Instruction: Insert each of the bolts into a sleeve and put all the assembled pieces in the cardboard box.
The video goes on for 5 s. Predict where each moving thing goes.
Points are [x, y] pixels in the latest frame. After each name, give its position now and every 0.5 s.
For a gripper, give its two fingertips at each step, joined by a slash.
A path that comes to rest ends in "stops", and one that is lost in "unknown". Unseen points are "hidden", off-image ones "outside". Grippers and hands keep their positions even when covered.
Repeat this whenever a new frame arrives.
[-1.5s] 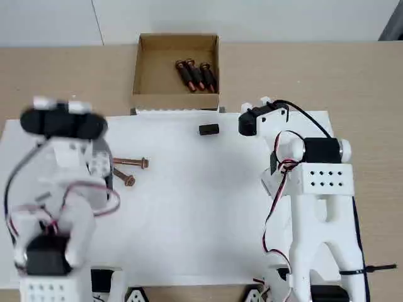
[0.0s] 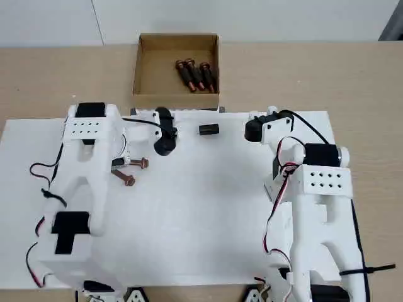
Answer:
copper bolt: [130, 162] [131, 160] [131, 157] [131, 154] [136, 129] [141, 104] [132, 119] [131, 136] [132, 149] [137, 157] [164, 170]
black sleeve: hidden hidden hidden hidden hidden hidden hidden hidden [234, 175] [208, 190] [198, 192]
left gripper: [118, 151]/[117, 171] [124, 151]/[123, 167] [129, 151]/[128, 162] [135, 151]/[133, 158] [138, 125]/[140, 132] [141, 100]/[147, 105] [129, 117]/[137, 119] [125, 132]/[137, 132] [120, 144]/[134, 139] [124, 153]/[138, 146] [152, 163]/[166, 158]
right gripper: [276, 181]/[286, 176] [276, 181]/[286, 176] [276, 181]/[286, 176] [276, 181]/[286, 176] [275, 187]/[286, 182] [275, 194]/[286, 189] [265, 192]/[277, 187] [259, 177]/[271, 174] [234, 178]/[246, 173] [203, 194]/[215, 187] [191, 197]/[203, 188]

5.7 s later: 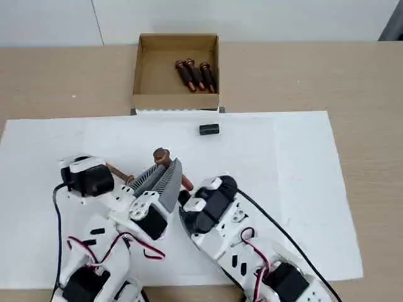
copper bolt: [175, 169] [176, 171] [177, 176] [182, 183] [187, 190] [193, 196] [202, 192] [212, 188] [216, 155] [219, 128] hidden
black sleeve: [188, 200] [191, 197] [193, 197] [192, 197] [192, 196] [193, 195] [202, 191] [211, 187] [215, 155] [219, 128] hidden
left gripper: [161, 164]/[177, 159] [161, 163]/[178, 159] [164, 167]/[180, 163] [168, 173]/[184, 175] [172, 179]/[188, 187] [172, 182]/[186, 193] [153, 171]/[163, 178] [135, 160]/[140, 163] [127, 164]/[134, 166] [122, 167]/[129, 168] [123, 168]/[129, 168]
right gripper: [181, 206]/[194, 196] [184, 203]/[198, 193] [185, 202]/[198, 193] [185, 202]/[198, 193] [185, 202]/[198, 192] [187, 201]/[199, 191] [194, 196]/[207, 187] [201, 191]/[215, 182] [207, 157]/[221, 150] [209, 127]/[222, 121] [195, 110]/[206, 104]

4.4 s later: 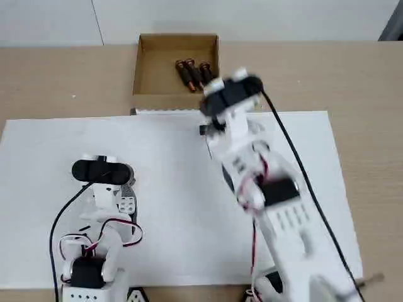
copper bolt: [219, 128] hidden hidden hidden hidden hidden [180, 80] stops
black sleeve: [219, 128] hidden hidden hidden hidden hidden [180, 79] stops
right gripper: [212, 130]/[225, 125] [198, 113]/[209, 107] [183, 96]/[194, 90] [168, 79]/[178, 72] [171, 80]/[181, 74] [174, 82]/[184, 76] [180, 89]/[190, 83] [189, 105]/[201, 99] [197, 122]/[211, 115] [202, 129]/[215, 122] [204, 131]/[213, 123]

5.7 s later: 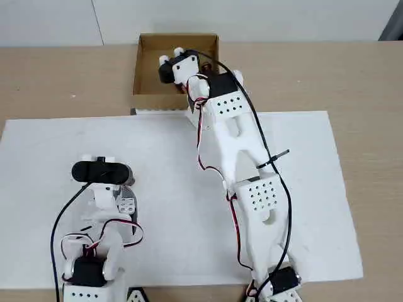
black sleeve: hidden hidden hidden hidden [262, 161] [268, 171] [279, 171] [286, 170] stops
left gripper: [122, 167]/[128, 167] [122, 167]/[128, 167] [122, 167]/[128, 167] [121, 166]/[128, 167] [113, 159]/[121, 160] [105, 148]/[112, 150] [108, 144]/[114, 150] [109, 147]/[115, 158] [109, 157]/[112, 174] [110, 161]/[109, 181] [114, 163]/[112, 181]
right gripper: [206, 134]/[212, 124] [209, 124]/[216, 116] [219, 125]/[229, 119] [241, 143]/[253, 140] [256, 164]/[268, 164] [261, 174]/[274, 174] [272, 173]/[285, 174] [279, 171]/[292, 173] stops

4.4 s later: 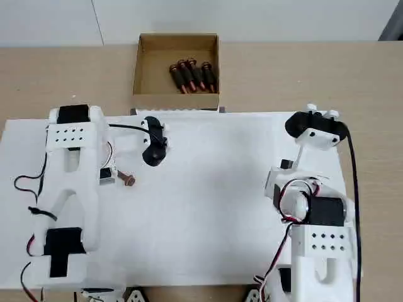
copper bolt: [118, 173] [118, 173] [118, 173] [118, 174] [121, 170] [133, 156] [151, 127] [145, 122] [131, 147] [131, 173] [140, 173]
black sleeve: [286, 168] [286, 168] [286, 168] [286, 168] [286, 168] [287, 167] [295, 161] [297, 161] [287, 163] [277, 163] [226, 169]
left gripper: [110, 161]/[108, 181] [113, 163]/[111, 181] [117, 166]/[114, 181] [121, 171]/[119, 180] [125, 166]/[124, 175] [137, 153]/[136, 161] [155, 123]/[155, 131] [143, 117]/[152, 123] [125, 141]/[139, 143] [121, 164]/[137, 164] [126, 165]/[141, 160]
right gripper: [280, 170]/[292, 172] [279, 170]/[292, 172] [279, 171]/[292, 172] [279, 171]/[292, 172] [279, 171]/[292, 172] [280, 169]/[294, 171] [286, 164]/[301, 166] [287, 162]/[304, 162] [276, 167]/[294, 165] [267, 166]/[284, 164] [218, 175]/[233, 168]

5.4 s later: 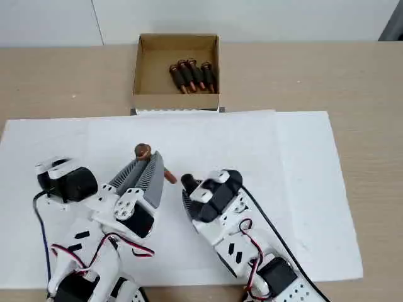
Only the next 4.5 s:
copper bolt: [157, 164] [164, 165] [167, 162] [172, 167] [180, 179] [183, 180] [189, 186] [191, 182] [220, 166] [234, 159]
black sleeve: [191, 185] [188, 182] [187, 182] [186, 182] [186, 182] [184, 181] [188, 184] [190, 181] [219, 165] [233, 158]
left gripper: [140, 158]/[157, 152] [149, 159]/[165, 152] [151, 154]/[168, 148] [156, 158]/[173, 154] [164, 169]/[180, 166] [167, 172]/[192, 177] [169, 170]/[192, 177] [134, 159]/[150, 162] [120, 160]/[130, 161] [117, 161]/[124, 162]
right gripper: [184, 191]/[198, 181] [179, 187]/[194, 176] [179, 186]/[192, 175] [179, 187]/[191, 173] [178, 188]/[190, 174] [178, 187]/[190, 173] [179, 186]/[191, 172] [181, 182]/[195, 170] [209, 165]/[225, 156] [223, 157]/[239, 150]

